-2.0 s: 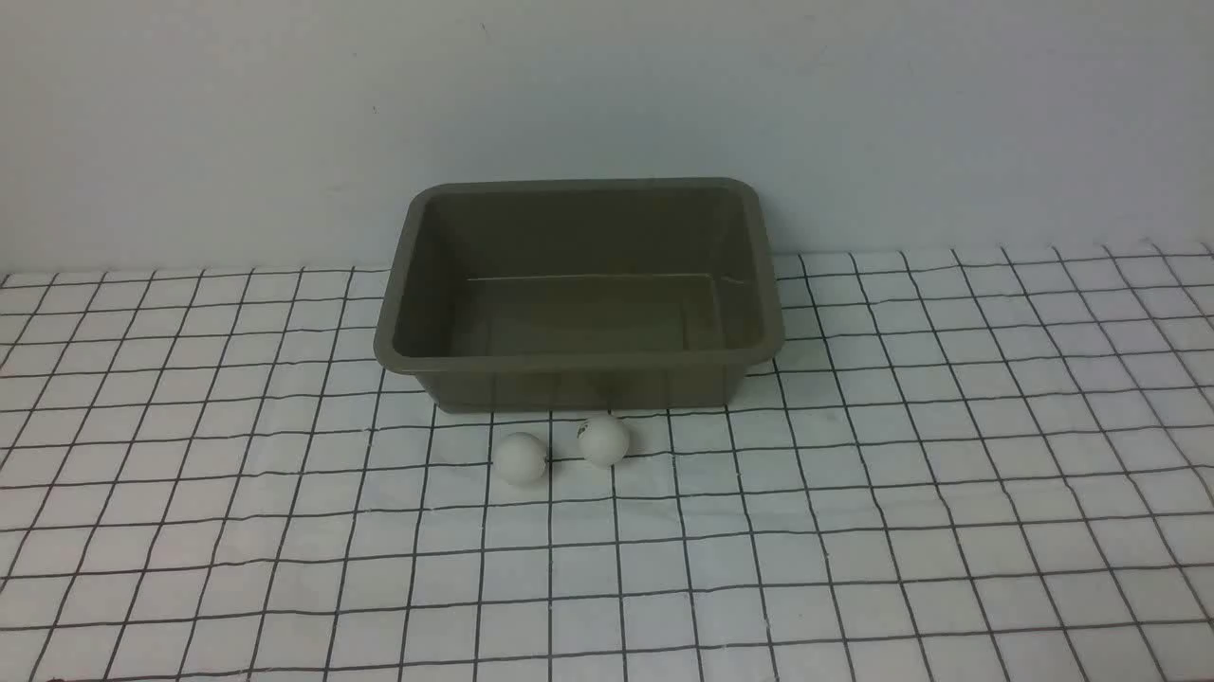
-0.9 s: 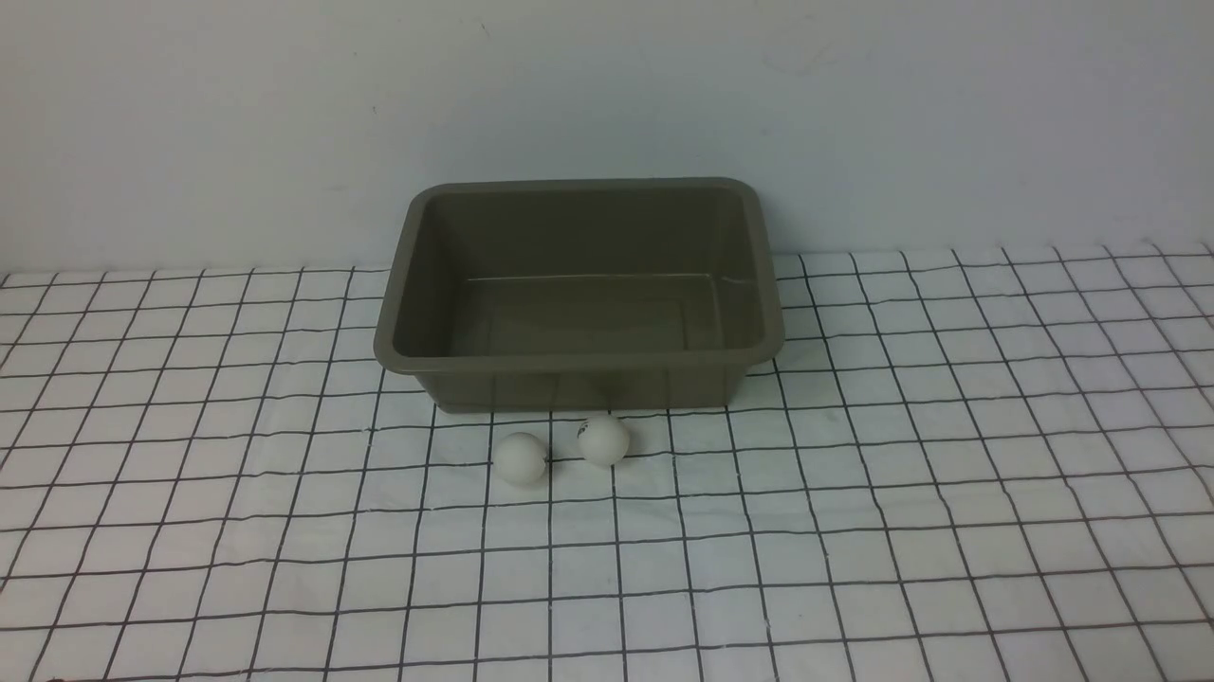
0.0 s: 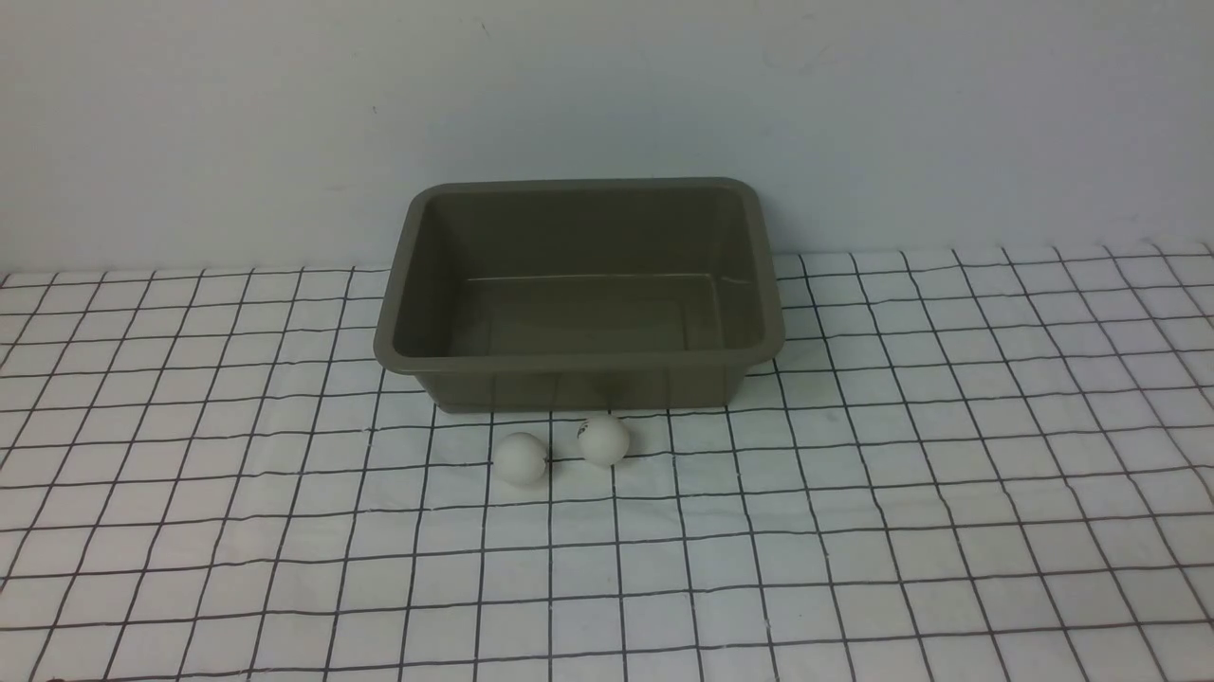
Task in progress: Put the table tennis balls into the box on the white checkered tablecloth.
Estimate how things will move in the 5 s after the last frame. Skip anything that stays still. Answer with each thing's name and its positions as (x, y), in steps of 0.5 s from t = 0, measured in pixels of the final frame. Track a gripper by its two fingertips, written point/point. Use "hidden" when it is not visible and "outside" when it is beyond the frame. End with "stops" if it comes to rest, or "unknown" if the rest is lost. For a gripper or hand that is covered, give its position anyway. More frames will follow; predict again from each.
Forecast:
robot's left gripper: outside outside outside outside (23, 658)/(65, 654) (32, 639)/(68, 630) (22, 627)/(57, 619) (56, 633)/(147, 625) (58, 627)/(144, 624) (69, 638)/(154, 635) (69, 638)/(154, 635)
robot's right gripper: outside outside outside outside (1043, 569)/(1085, 533) (963, 449)/(997, 417) (959, 438)/(991, 402) (879, 477)/(907, 431) (733, 537)/(771, 487) (660, 448)/(709, 409) (596, 463)/(643, 427)

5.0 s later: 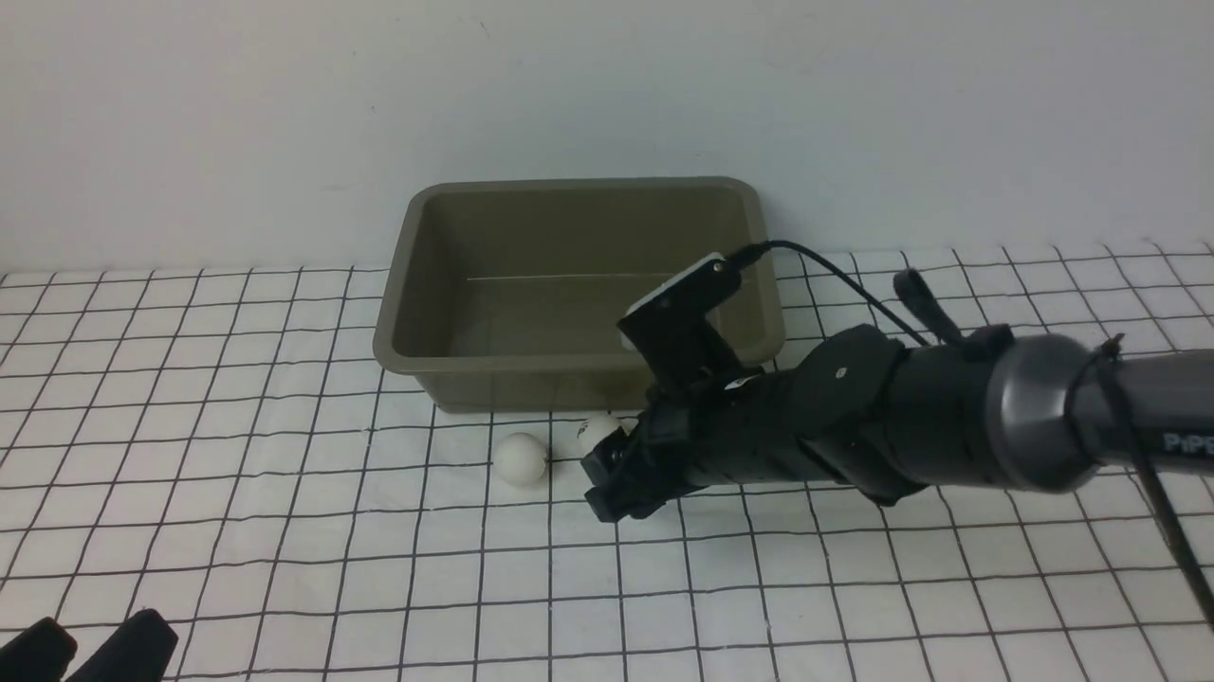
white table tennis ball: (603, 441) hidden hidden hidden (645, 332) (652, 340) (629, 327) (594, 312) (577, 321) (559, 330) (554, 335)
robot's left gripper: (69, 638)/(154, 635) (69, 638)/(154, 635) (68, 637)/(155, 635) (64, 633)/(153, 633) (63, 632)/(151, 631) (65, 633)/(153, 633) (84, 614)/(173, 614) (242, 490)/(322, 511) (431, 448)/(497, 474) (464, 459)/(522, 484) (484, 443)/(539, 465)
robot's right gripper: (596, 463)/(643, 427) (578, 441)/(626, 411) (576, 450)/(625, 424) (581, 440)/(620, 420) (626, 362)/(671, 339) (638, 285)/(676, 266) (623, 220)/(688, 170) (651, 71)/outside (570, 113)/(629, 9) (541, 84)/outside (549, 54)/outside

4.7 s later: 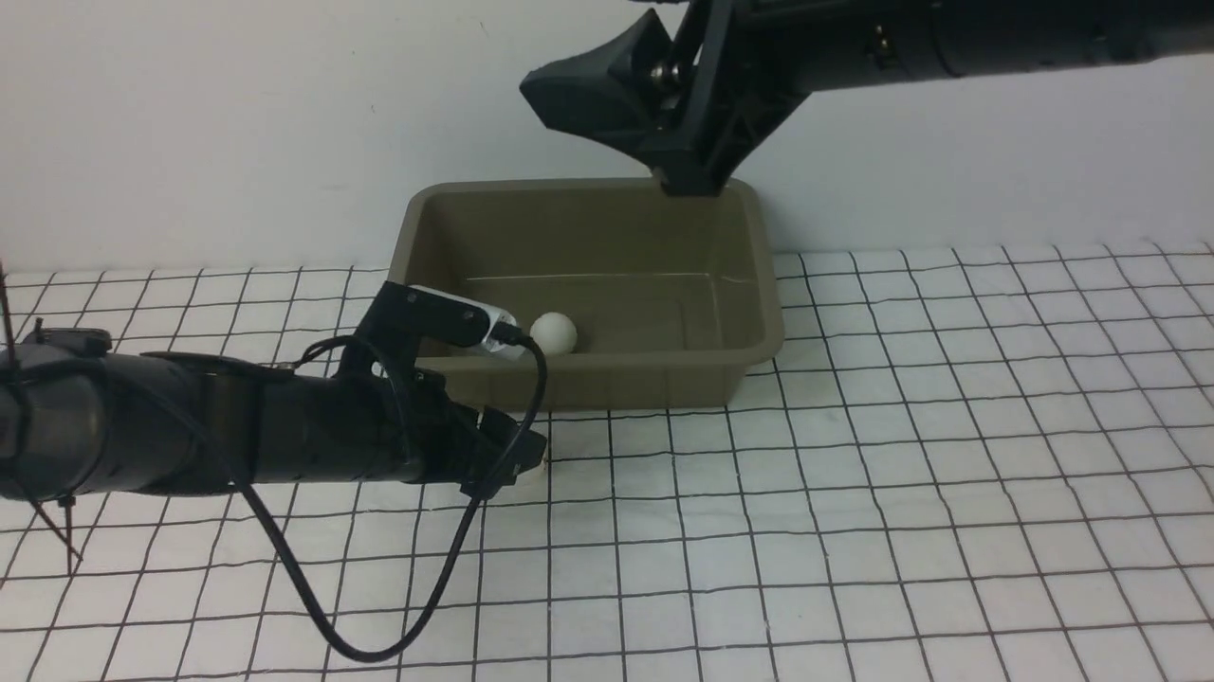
white table tennis ball: (552, 335) (557, 334) (561, 332) (563, 327) (565, 321) (570, 324) (573, 328) (578, 329) (582, 330) (586, 330) (597, 330)
white table tennis ball: (520, 458) (529, 457) (539, 455) (541, 455) (537, 457) hidden hidden hidden (539, 271) (511, 296) (544, 327)
robot's left gripper: (480, 429)/(536, 451) (487, 459)/(541, 480) (537, 469)/(540, 470) (553, 480)/(563, 482) (492, 475)/(556, 481) (505, 437)/(567, 444) (502, 441)/(564, 456) (621, 505)/(659, 522) (502, 258)/(544, 276) (480, 262)/(535, 289) (426, 102)/(490, 132)
robot's right gripper: (541, 79)/outside (557, 44)/outside (566, 17)/outside outside outside (581, 1)/outside (587, 2)/outside outside outside outside outside

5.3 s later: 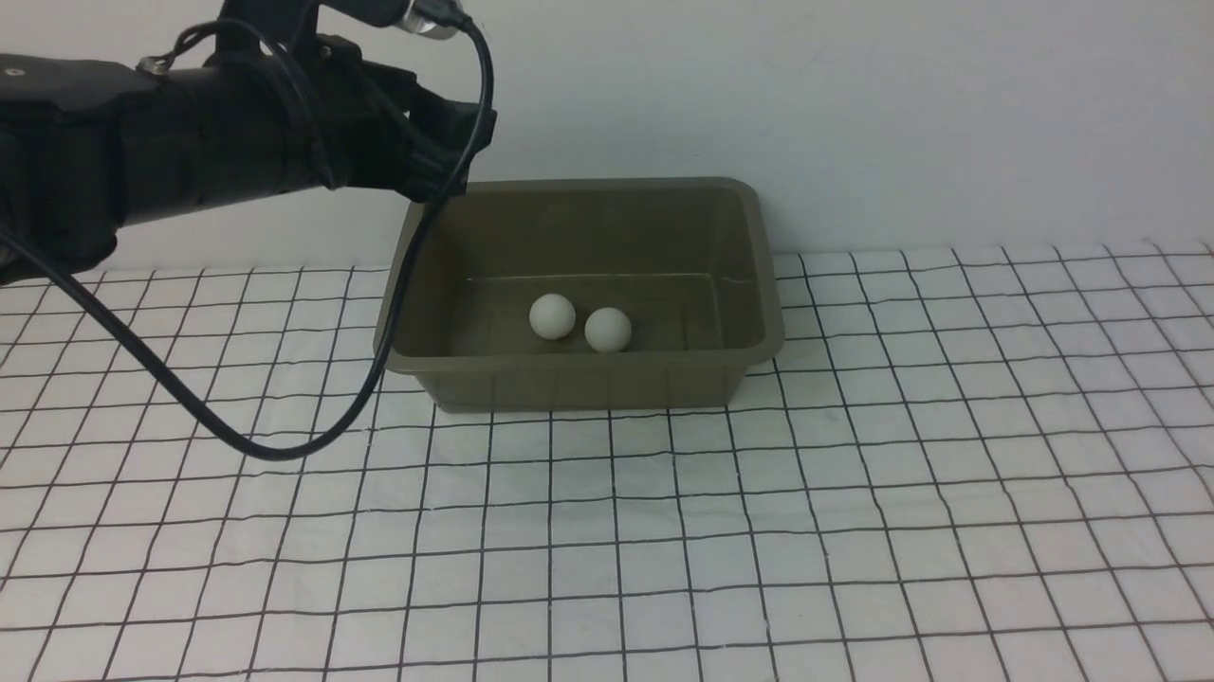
robot's left gripper: (423, 86)/(487, 117) (443, 96)/(506, 128) (457, 103)/(518, 136) (477, 104)/(536, 134) (546, 76)/(601, 94) (528, 70)/(583, 96) (101, 287)/(195, 316) outside/(45, 601) (9, 675)/outside outside outside
robot's right gripper: outside (1180, 498)/outside (1210, 526)/outside (1194, 544)/outside stops

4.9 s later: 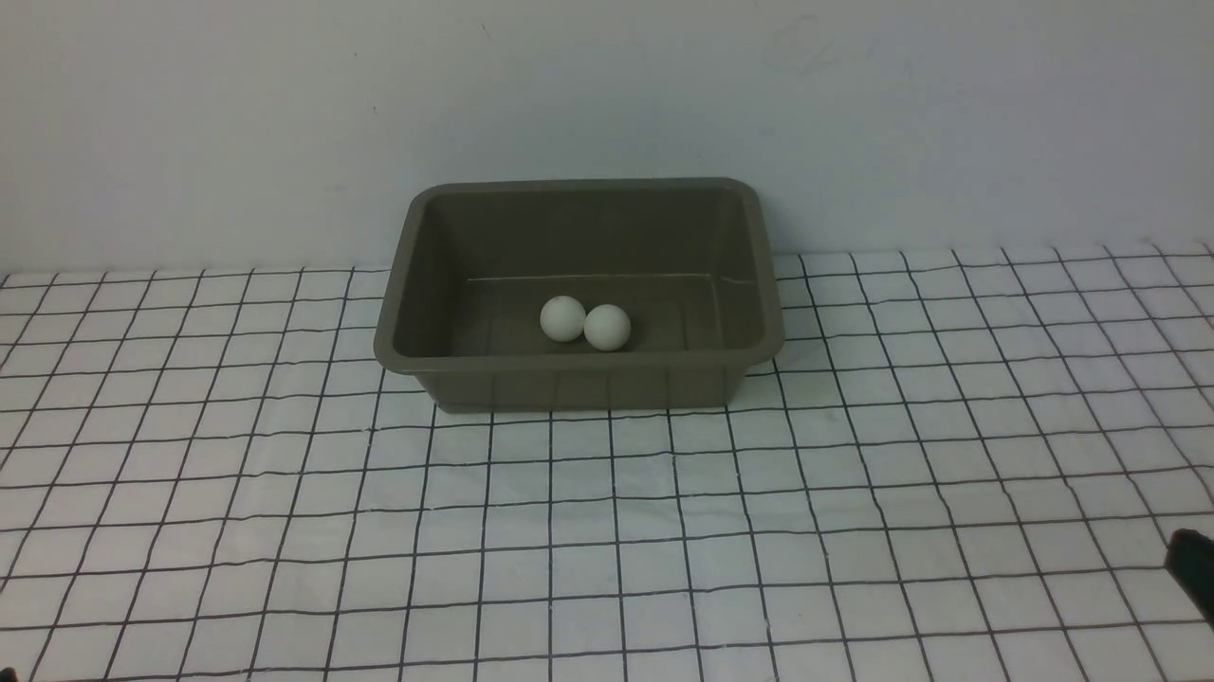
robot's right gripper: (1195, 543)/outside (1195, 543)/outside outside outside outside outside outside stops

